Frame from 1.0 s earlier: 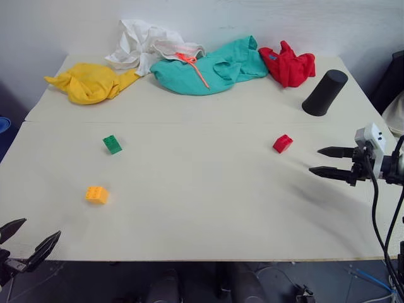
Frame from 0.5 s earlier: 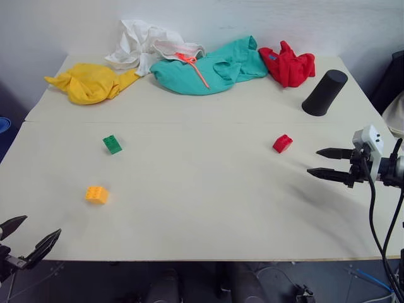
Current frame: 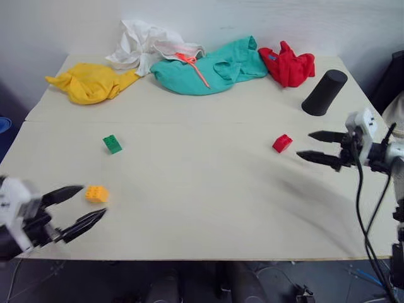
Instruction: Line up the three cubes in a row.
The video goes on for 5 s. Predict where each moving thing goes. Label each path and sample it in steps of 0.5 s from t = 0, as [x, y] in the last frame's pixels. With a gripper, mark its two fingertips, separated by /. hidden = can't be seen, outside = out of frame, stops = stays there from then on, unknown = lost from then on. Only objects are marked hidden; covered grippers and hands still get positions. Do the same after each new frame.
red cube: [282, 143] [282, 143] [269, 165] [256, 186] [247, 200] [242, 202] [241, 203] [243, 203] [246, 204] stops
green cube: [112, 145] [112, 145] [112, 145] [112, 145] [112, 145] [112, 145] [113, 144] [115, 143] [116, 141] [119, 141] [122, 140]
yellow cube: [97, 194] hidden hidden hidden hidden [97, 194] [97, 194] [99, 193] [101, 191] [102, 191] [104, 190]
left gripper: [84, 187]/[107, 209] [155, 158]/[163, 196] [162, 167]/[166, 206] [170, 177]/[170, 215] [162, 181]/[165, 216] [139, 182]/[149, 213] [102, 183]/[122, 206] [101, 157]/[118, 178] [99, 130]/[114, 150] [109, 131]/[121, 146] [119, 136]/[126, 147]
right gripper: [308, 134]/[296, 153] [286, 129]/[270, 142] [267, 155]/[259, 168] [248, 180]/[248, 195] [238, 188]/[241, 208] [235, 181]/[239, 208] [233, 167]/[239, 199] [236, 165]/[239, 198] [239, 163]/[239, 197] [242, 162]/[240, 198] [245, 162]/[244, 200]

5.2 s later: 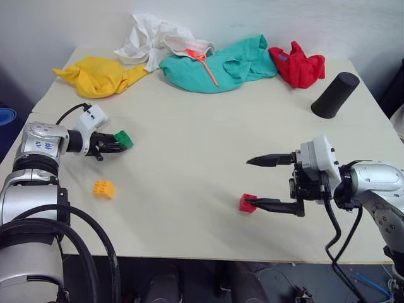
green cube: [124, 140] [176, 174] [195, 192] [203, 198] stops
yellow cube: [104, 189] [106, 189] hidden hidden hidden [105, 191] [105, 191] [104, 190] [112, 188] [131, 189] [142, 187]
left gripper: [122, 138]/[128, 147] [177, 169]/[176, 183] [195, 186]/[193, 200] [202, 192]/[201, 206] [193, 187]/[193, 205] [134, 184]/[145, 210] [112, 184]/[131, 199] [96, 184]/[122, 189] [115, 181]/[133, 188] [145, 186]/[148, 199] [155, 186]/[155, 199]
right gripper: [246, 162]/[245, 200] [266, 187]/[268, 224] [270, 190]/[272, 227] [270, 191]/[271, 228] [265, 188]/[266, 224] [257, 177]/[260, 214] [250, 174]/[255, 210] [244, 171]/[250, 207] [243, 172]/[249, 209] [244, 175]/[249, 212] [250, 180]/[253, 217]

